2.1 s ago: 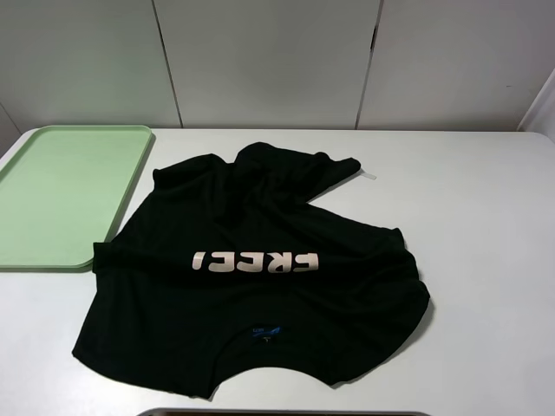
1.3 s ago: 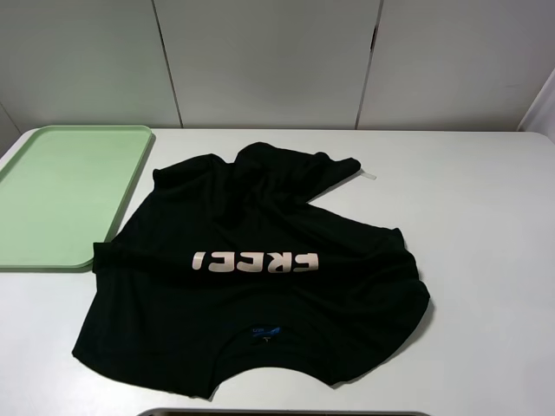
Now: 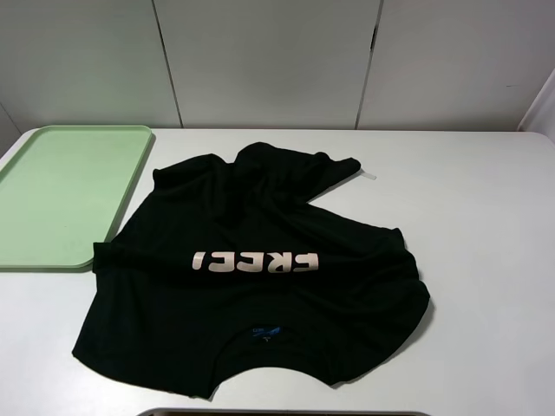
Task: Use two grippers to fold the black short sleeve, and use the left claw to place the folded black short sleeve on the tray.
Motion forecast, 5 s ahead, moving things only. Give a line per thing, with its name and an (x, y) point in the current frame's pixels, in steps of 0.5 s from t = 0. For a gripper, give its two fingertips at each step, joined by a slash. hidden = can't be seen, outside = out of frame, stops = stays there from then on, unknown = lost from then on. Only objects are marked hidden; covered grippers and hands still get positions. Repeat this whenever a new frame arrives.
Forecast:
left gripper: outside outside outside outside (70, 221)/(67, 215) (89, 231)/(85, 224) (88, 233)/(84, 225) (86, 237)/(82, 228) (86, 235)/(83, 227) (89, 231)/(85, 224) (90, 230)/(86, 222)
right gripper: outside outside outside (474, 183)/(496, 192) (435, 217)/(480, 226) (422, 248)/(455, 256) (405, 248)/(430, 273) (388, 247)/(415, 281) (386, 246)/(412, 279) (392, 254)/(416, 284) (405, 269)/(418, 289)

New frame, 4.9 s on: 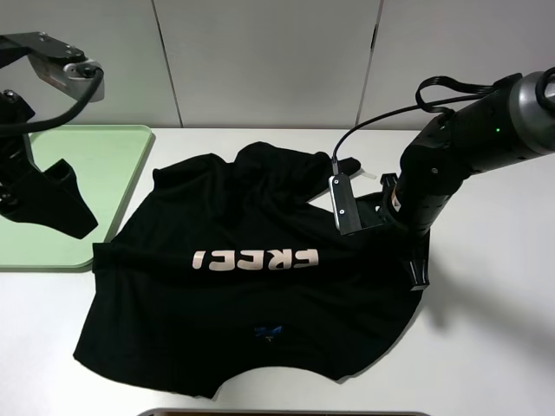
black short-sleeve shirt: (247, 270) (249, 268) (249, 268) (250, 268) (251, 268) (253, 269) (253, 269) (253, 269) (254, 268) (262, 258) (280, 238)
left gripper: (89, 231)/(85, 224) (97, 222)/(93, 215) (120, 237)/(116, 222) (131, 259)/(127, 230) (139, 262)/(137, 224) (136, 271)/(139, 231) (143, 277)/(144, 239) (138, 273)/(139, 252) (140, 266)/(142, 258) (146, 250)/(149, 245) (156, 226)/(161, 222)
right gripper: (404, 267)/(417, 289) (411, 277)/(420, 289) (411, 279)/(418, 289) (411, 281)/(418, 290) (410, 283)/(416, 291) (411, 287)/(417, 295) (411, 287)/(417, 295) (411, 287)/(417, 295) (409, 286)/(415, 294) (396, 264)/(401, 271) (406, 219)/(412, 226)

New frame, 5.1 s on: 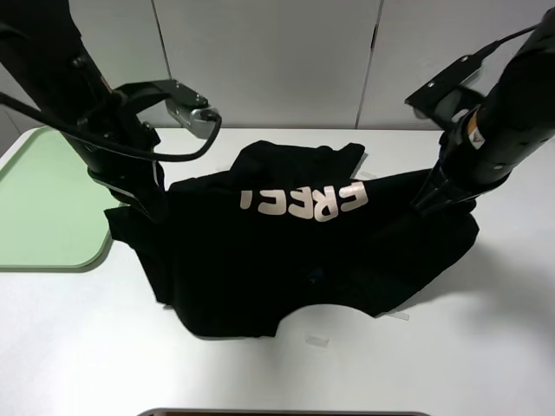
black short-sleeve shirt: (285, 231) (316, 189) (321, 156) (318, 167) (320, 212) (319, 249) (318, 248) (323, 241) (324, 253) (329, 271) (334, 286)
left gripper: (159, 220)/(164, 216) (138, 170)/(144, 164) outside outside outside (126, 185)/(131, 180) (150, 176)/(155, 172) (160, 171)/(165, 167) (157, 200)/(162, 196) (150, 243)/(155, 238) (145, 276)/(149, 272)
right gripper: (414, 205)/(420, 213) outside outside outside outside (461, 128)/(468, 137) (430, 142)/(435, 149) (432, 135)/(438, 142) (445, 166)/(451, 173) (467, 207)/(474, 214) (487, 245)/(494, 252)

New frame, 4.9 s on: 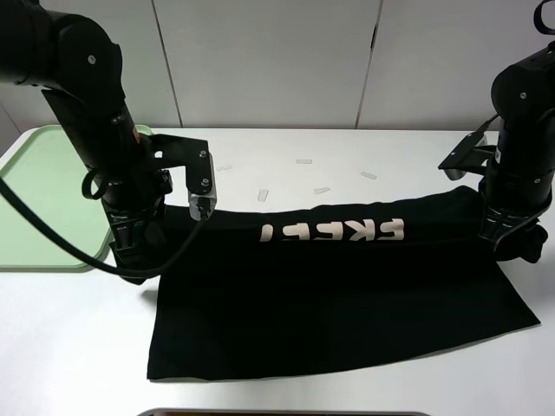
black short-sleeve shirt: (334, 283) (336, 304) (334, 310) (352, 315) (357, 315) stops
left gripper: (146, 271)/(150, 267) (139, 301)/(143, 296) (135, 308)/(140, 303) (99, 317)/(106, 287) (93, 308)/(98, 273) (140, 261)/(139, 238) (185, 168)/(180, 158) (173, 78)/(168, 74) outside outside outside
right gripper: (486, 244)/(493, 250) (493, 253)/(501, 260) (493, 282)/(501, 289) (513, 275)/(528, 302) (515, 259)/(538, 291) (482, 210)/(522, 220) (449, 135)/(512, 120) (452, 105)/(519, 91) (464, 68)/(539, 57) (465, 57)/(541, 49) (466, 58)/(540, 48)

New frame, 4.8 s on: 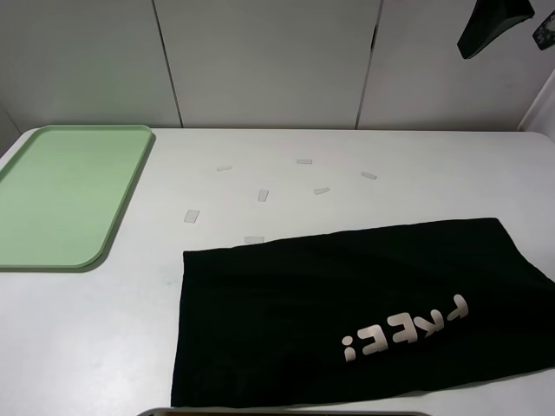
right gripper: (466, 58)/(540, 49) (465, 59)/(539, 48) (454, 53)/(525, 48) (444, 48)/(512, 48) (420, 81)/(482, 82) (406, 155)/(463, 156) (428, 216)/(490, 220) (452, 251)/(517, 274) (460, 277)/(522, 308) (438, 286)/(507, 318) (430, 271)/(491, 285)

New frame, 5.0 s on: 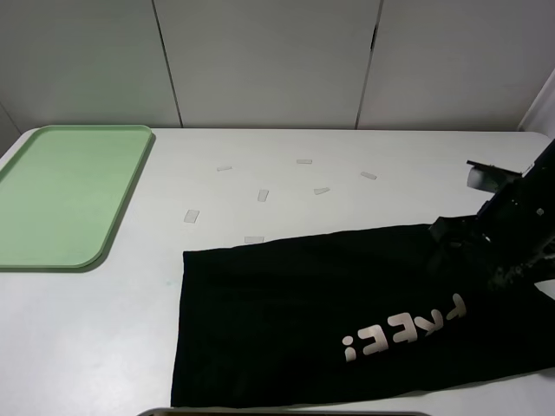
right gripper: (430, 271)/(491, 285) (420, 245)/(484, 247) (405, 261)/(460, 270) (399, 315)/(449, 323) (424, 279)/(483, 287) (453, 230)/(523, 239) (499, 208)/(551, 228) (492, 225)/(549, 260) (484, 248)/(541, 281) (496, 253)/(553, 286) (495, 257)/(541, 296)

